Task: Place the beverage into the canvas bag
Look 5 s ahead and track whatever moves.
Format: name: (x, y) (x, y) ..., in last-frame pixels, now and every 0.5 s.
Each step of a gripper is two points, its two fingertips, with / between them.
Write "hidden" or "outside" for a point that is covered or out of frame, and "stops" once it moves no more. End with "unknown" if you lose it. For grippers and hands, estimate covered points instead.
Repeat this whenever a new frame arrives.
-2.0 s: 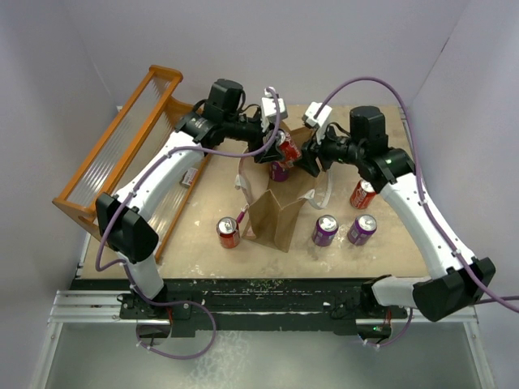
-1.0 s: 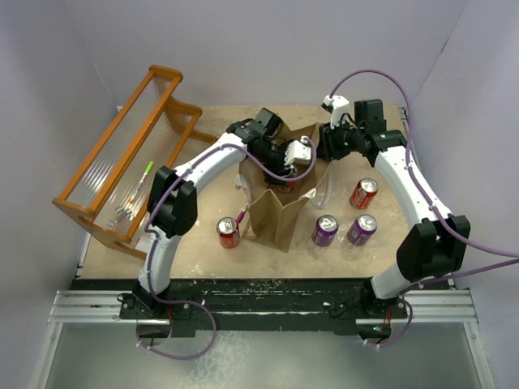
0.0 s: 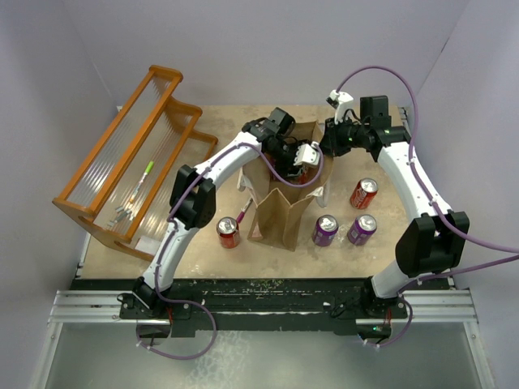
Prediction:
robot's left gripper: (301, 163)/(296, 180) (301, 162)/(298, 179) (301, 158)/(300, 176) (300, 156)/(301, 178) (300, 158)/(302, 174) (300, 158)/(301, 176) (302, 146)/(305, 170) (307, 129)/(309, 157) (282, 110)/(285, 143) (220, 189)/(222, 221) (223, 212)/(220, 239)
robot's right gripper: (317, 149)/(319, 148) (318, 149)/(320, 148) (321, 146)/(323, 146) (321, 145)/(323, 145) (321, 146)/(323, 145) (321, 146)/(323, 145) (315, 147)/(319, 145) (312, 144)/(320, 139) (313, 132)/(330, 121) (317, 127)/(337, 116) (320, 131)/(341, 119)

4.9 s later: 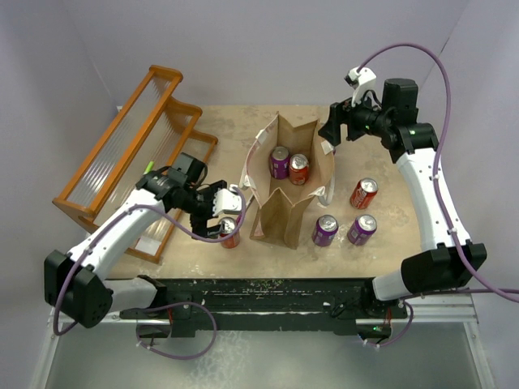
red soda can: (229, 233) (228, 233) (225, 233) hidden hidden hidden hidden hidden hidden hidden (279, 177)
robot's left gripper: (219, 208)/(217, 237) (234, 218)/(229, 244) (232, 222)/(228, 240) (227, 181)/(222, 206) (263, 135)/(260, 161) (290, 154)/(286, 173) (285, 170)/(278, 187) (286, 172)/(280, 189) (286, 174)/(280, 191) (285, 171)/(278, 191) (284, 167)/(277, 190)
robot's right gripper: (319, 131)/(340, 120) (321, 132)/(342, 120) (321, 134)/(342, 123) (319, 127)/(340, 116) (319, 120)/(339, 109) (325, 123)/(346, 112) (336, 128)/(358, 118) (337, 129)/(360, 119) stops

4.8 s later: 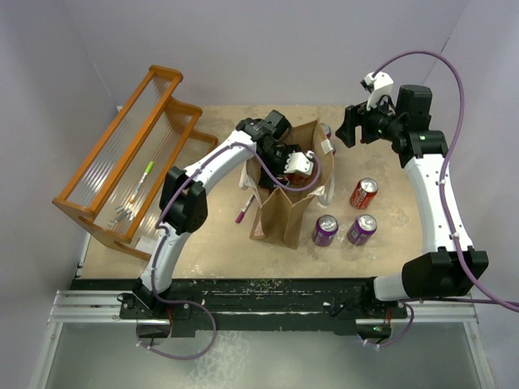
red soda can: (363, 194) (363, 194) (363, 194) (363, 194) (362, 192) (327, 164) (298, 140) (291, 169) (283, 186) hidden hidden
robot's left gripper: (284, 168)/(277, 191) (281, 149)/(275, 176) (272, 110)/(276, 140) (272, 103)/(279, 133) (261, 92)/(275, 120) (243, 117)/(263, 133) (242, 139)/(259, 153) (239, 146)/(257, 160) (236, 153)/(253, 171) (220, 152)/(239, 167) (214, 149)/(233, 163)
robot's right gripper: (337, 132)/(359, 122) (355, 141)/(378, 132) (363, 180)/(385, 169) (357, 195)/(375, 183) (358, 192)/(372, 185) (355, 120)/(374, 108) (294, 149)/(304, 133) (283, 174)/(291, 160) (277, 194)/(286, 180) (273, 195)/(284, 182) (269, 199)/(281, 188)

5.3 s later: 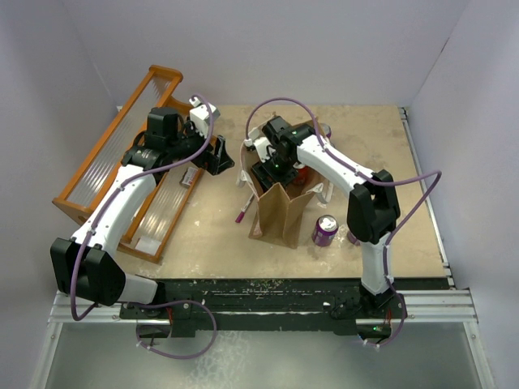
purple soda can: (362, 229) (362, 229) (362, 229) (362, 229) (362, 229) (362, 229) (362, 229) (362, 229) (362, 229) (363, 202) (351, 122)
robot's left gripper: (214, 148)/(233, 162) (214, 148)/(233, 162) (214, 147)/(233, 162) (214, 147)/(233, 161) (216, 143)/(234, 160) (218, 128)/(236, 146) (215, 123)/(235, 139) (213, 125)/(233, 142) (213, 125)/(233, 143) (222, 127)/(240, 146) (261, 144)/(267, 173)
robot's right gripper: (268, 198)/(281, 187) (265, 198)/(278, 188) (263, 200)/(278, 188) (261, 198)/(277, 185) (266, 186)/(282, 170) (311, 157)/(334, 140) (347, 215)/(372, 197) (355, 230)/(378, 214) (356, 233)/(373, 223) (361, 195)/(380, 186) (348, 126)/(369, 113)

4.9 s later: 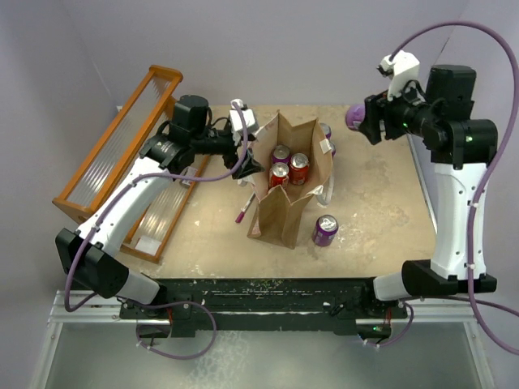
purple soda can: (362, 117) (311, 144) (302, 156) (301, 166) (302, 172) (299, 176) (296, 181) (295, 184) (295, 185) (294, 187) (294, 190)
robot's left gripper: (256, 139)/(264, 167) (280, 177)/(277, 206) (284, 203)/(280, 214) (284, 223)/(283, 224) (285, 223)/(284, 224) (284, 223)/(284, 224) (283, 224)/(283, 224) (283, 224)/(283, 224) (283, 223)/(283, 223) (283, 224)/(283, 224) (281, 214)/(281, 214)
robot's right gripper: (360, 126)/(383, 114) (306, 147)/(320, 134) (302, 161)/(314, 148) (303, 171)/(314, 159) (304, 176)/(316, 163) (300, 182)/(311, 169) (294, 189)/(305, 177) (291, 191)/(303, 178) (289, 189)/(301, 177) (289, 188)/(301, 176) (288, 192)/(299, 180)

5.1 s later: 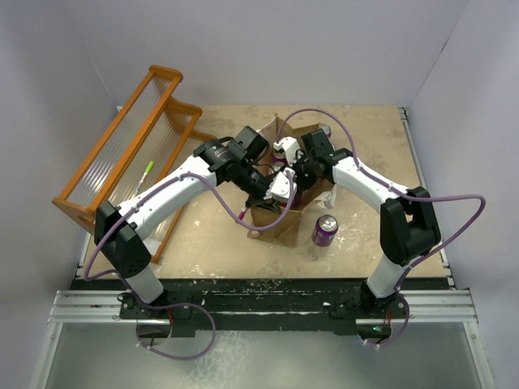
purple soda can: (325, 230) (325, 230) (325, 230) (325, 230) (325, 230) (325, 230) (325, 230) (325, 230) (325, 230) (329, 224) (334, 216)
robot's left gripper: (281, 213)/(281, 213) (280, 214)/(280, 214) (281, 212)/(279, 216) (281, 212)/(279, 216) (280, 211)/(278, 215) (280, 210)/(278, 215) (281, 204)/(279, 209) (279, 199)/(278, 203) stops
robot's right gripper: (288, 193)/(299, 180) (290, 192)/(302, 179) (289, 192)/(301, 179) (290, 193)/(302, 179) (289, 192)/(304, 175) (290, 164)/(307, 146) (337, 194)/(357, 172) (334, 243)/(345, 218) (326, 239)/(333, 212) (320, 238)/(325, 215) (328, 237)/(333, 218)

